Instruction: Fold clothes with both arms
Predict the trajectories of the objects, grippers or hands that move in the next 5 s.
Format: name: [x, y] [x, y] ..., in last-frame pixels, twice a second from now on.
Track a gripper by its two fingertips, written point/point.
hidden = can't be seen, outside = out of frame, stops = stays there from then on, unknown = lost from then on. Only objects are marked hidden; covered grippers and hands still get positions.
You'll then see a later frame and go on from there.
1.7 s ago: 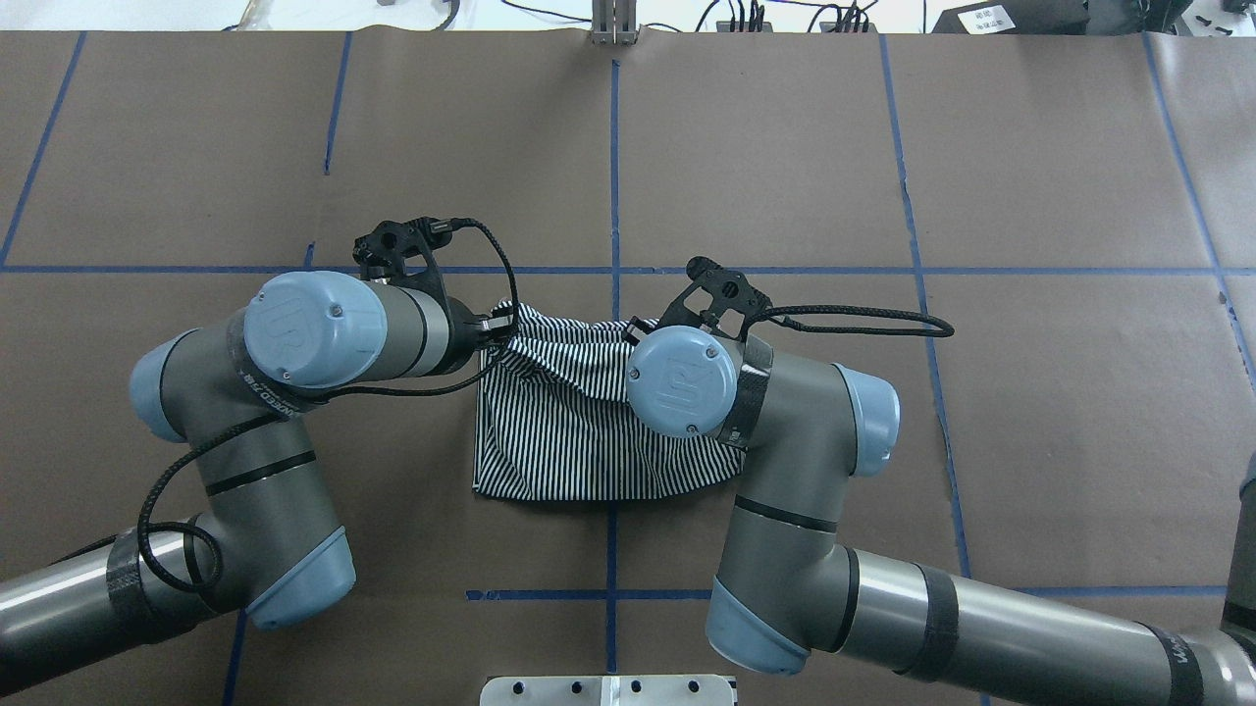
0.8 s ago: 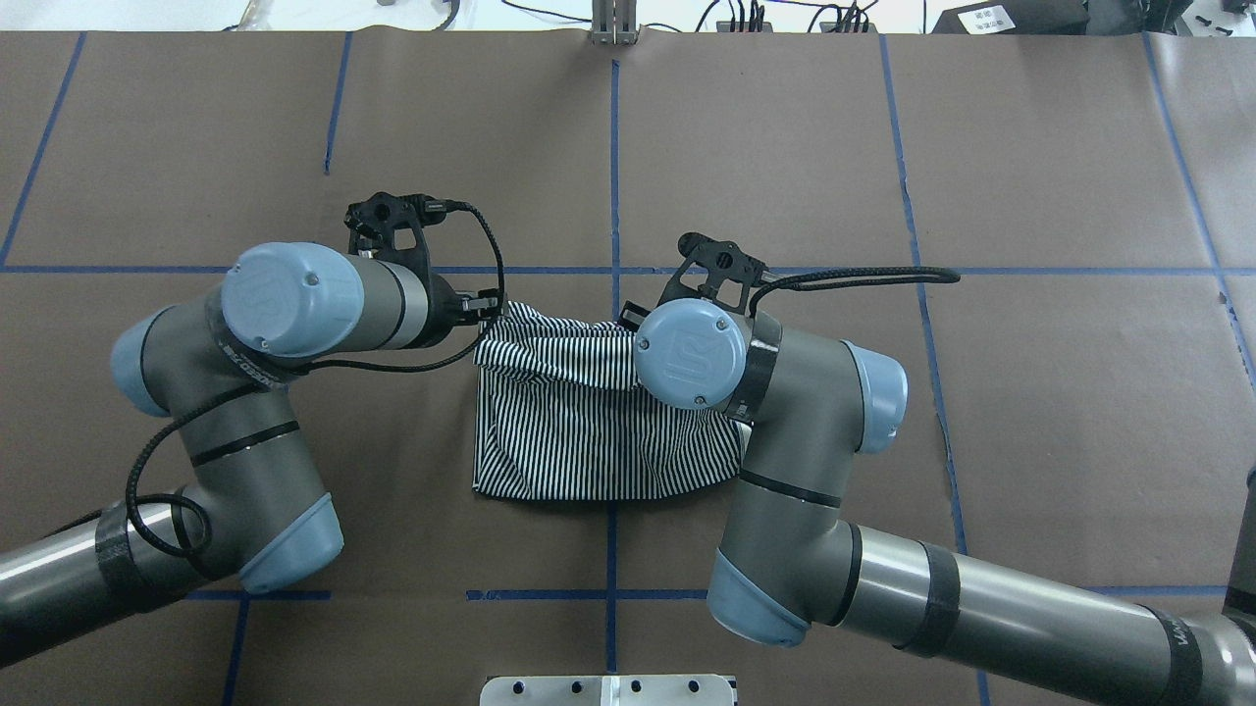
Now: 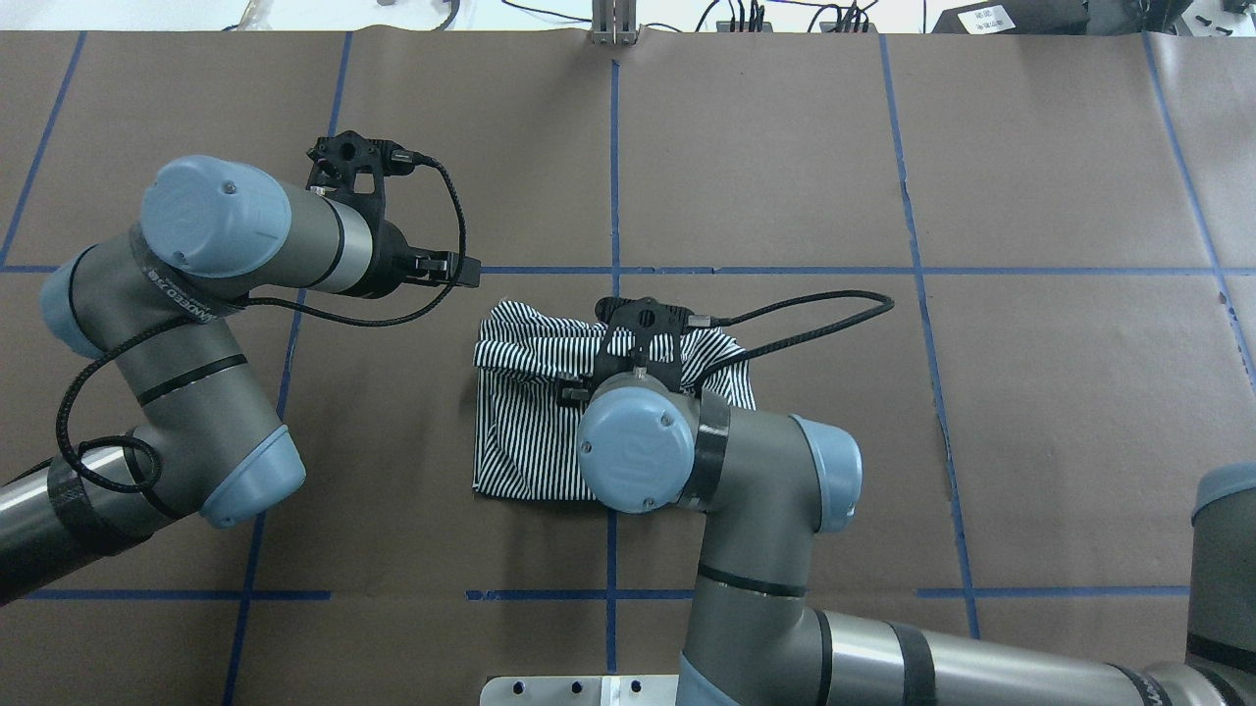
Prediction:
robot's right gripper: [585, 414]/[660, 418] [596, 424]/[668, 422] [605, 367]/[676, 366] [612, 268]/[679, 272] [625, 184]/[693, 192] [624, 206]/[693, 212] [612, 254]/[684, 258] [611, 318]/[682, 316] [637, 319]/[691, 310] [652, 309]/[699, 298] [677, 303]/[696, 298]

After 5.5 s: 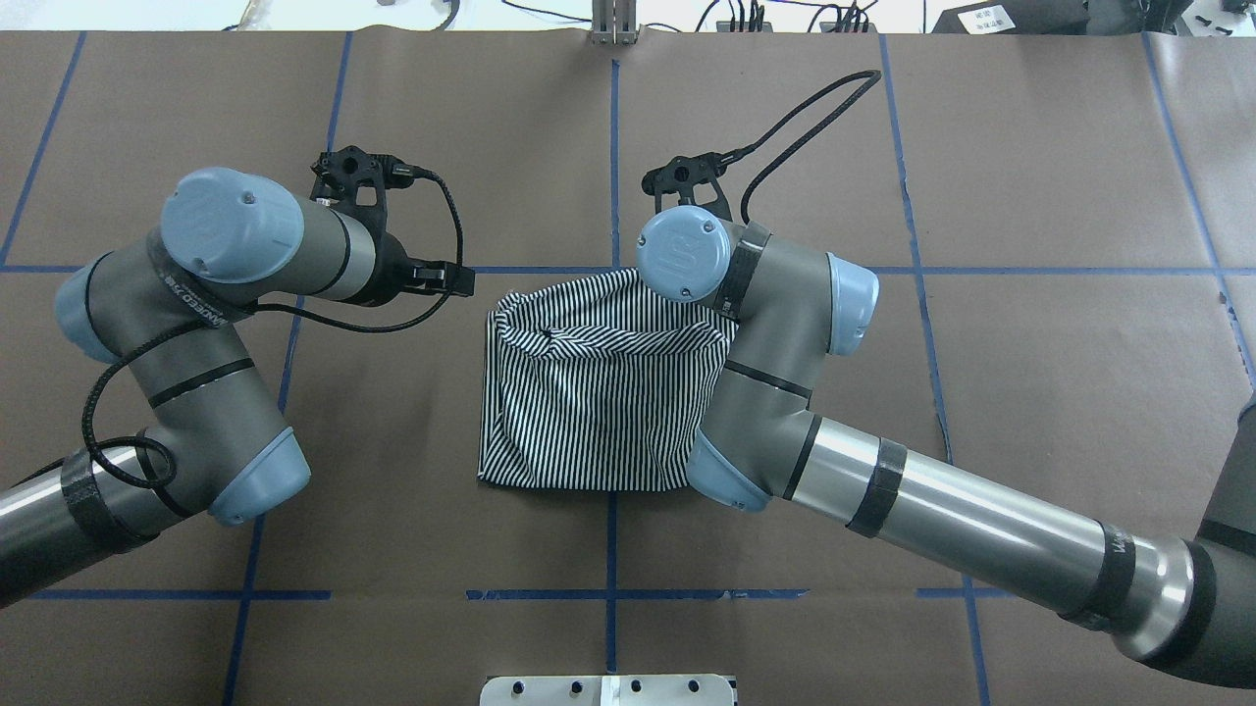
robot's left gripper: [394, 282]/[464, 288] [395, 282]/[465, 288] [437, 296]/[507, 296] [477, 340]/[546, 343] [489, 358]/[558, 363] [497, 355]/[565, 361] [486, 334]/[554, 338] [476, 275]/[544, 276] [443, 211]/[511, 218] [372, 172]/[436, 190] [365, 173]/[429, 191]
robot's right gripper: [717, 257]/[719, 257] [683, 237]/[714, 230] [680, 190]/[752, 182] [708, 191]/[782, 183] [714, 193]/[787, 186] [717, 195]/[791, 188] [718, 196]/[791, 188] [718, 196]/[791, 189] [683, 220]/[757, 217] [632, 284]/[705, 280] [652, 360]/[715, 352]

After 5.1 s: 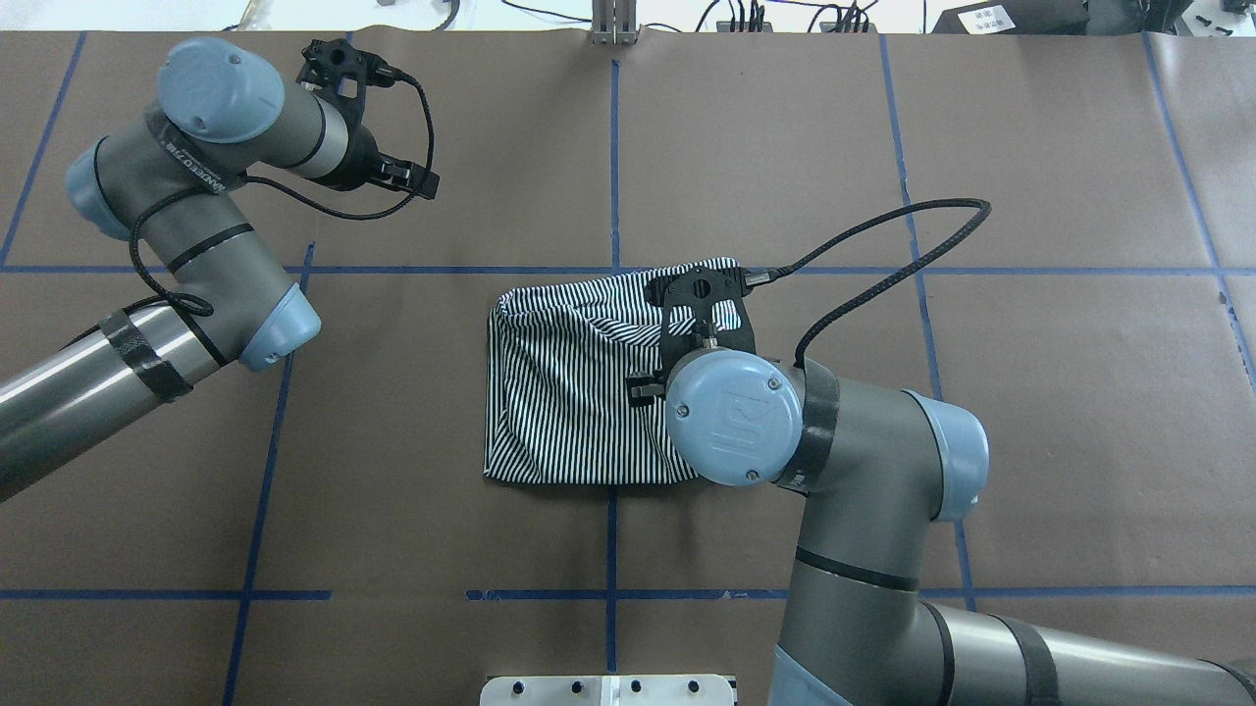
robot's left gripper: [365, 174]/[429, 192] [366, 175]/[430, 193] [367, 176]/[430, 193] [367, 176]/[431, 193] [367, 176]/[431, 193] [368, 176]/[432, 192] [279, 196]/[344, 219] outside/[60, 169] outside outside outside
robot's right gripper: [662, 376]/[725, 368] [678, 414]/[742, 404] [692, 431]/[753, 421] [695, 431]/[753, 421] [685, 415]/[743, 406] [703, 382]/[781, 370] [824, 268]/[904, 251] [1109, 243]/[1186, 212] outside outside outside

